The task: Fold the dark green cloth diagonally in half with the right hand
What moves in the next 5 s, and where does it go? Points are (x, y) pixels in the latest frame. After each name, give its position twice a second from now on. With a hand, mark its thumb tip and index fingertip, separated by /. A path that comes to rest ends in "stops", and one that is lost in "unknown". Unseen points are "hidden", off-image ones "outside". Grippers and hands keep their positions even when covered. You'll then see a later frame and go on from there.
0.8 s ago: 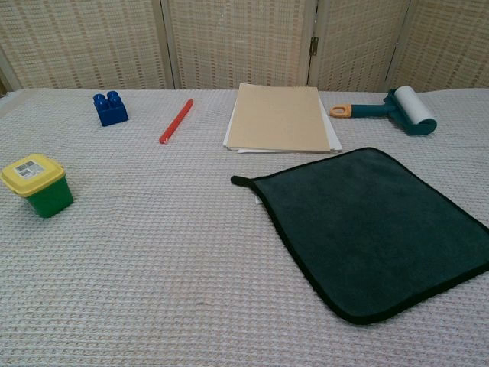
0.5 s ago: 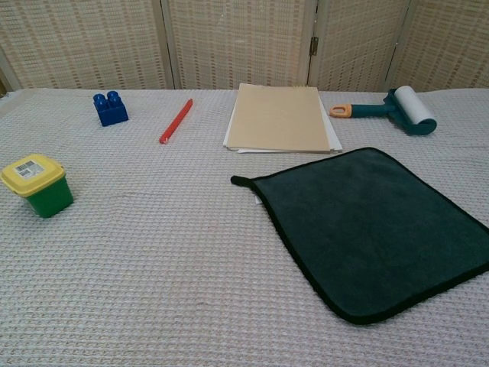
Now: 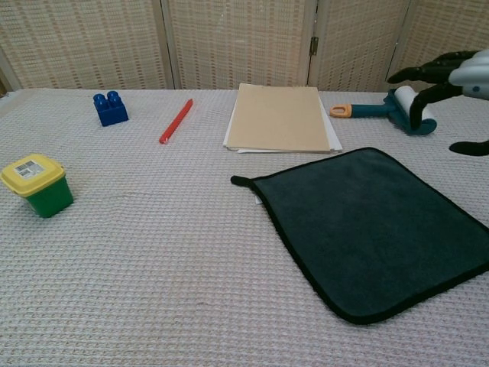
right robot hand: (451, 148)/(415, 128) (338, 152)/(312, 142) (293, 171)/(273, 163) (256, 187)/(239, 180) (251, 190)/(230, 181) (253, 187)/(228, 174) (257, 189)/(234, 180) (261, 188)/(248, 179) (263, 182)/(264, 174) (274, 174)/(274, 166) (320, 167)/(321, 156)

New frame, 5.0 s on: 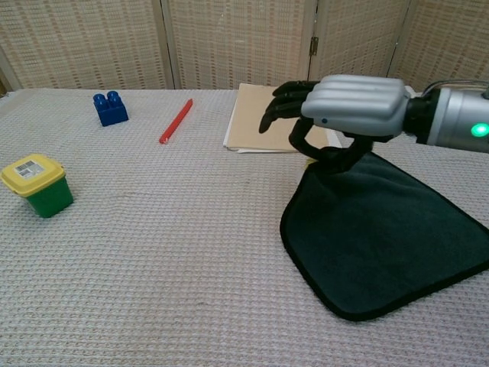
dark green and yellow cloth: (377, 227) (393, 233) (401, 236) (409, 236) (413, 236) (415, 236) stops
right robot hand: (320, 167)/(321, 156) (412, 185)/(426, 176) (477, 216)/(478, 205) (487, 234)/(487, 222) (487, 240)/(487, 228) (487, 244)/(487, 232) (487, 243)/(487, 233) (487, 240)/(487, 226) (487, 231)/(487, 216) (487, 226)/(487, 212) (487, 232)/(487, 216)

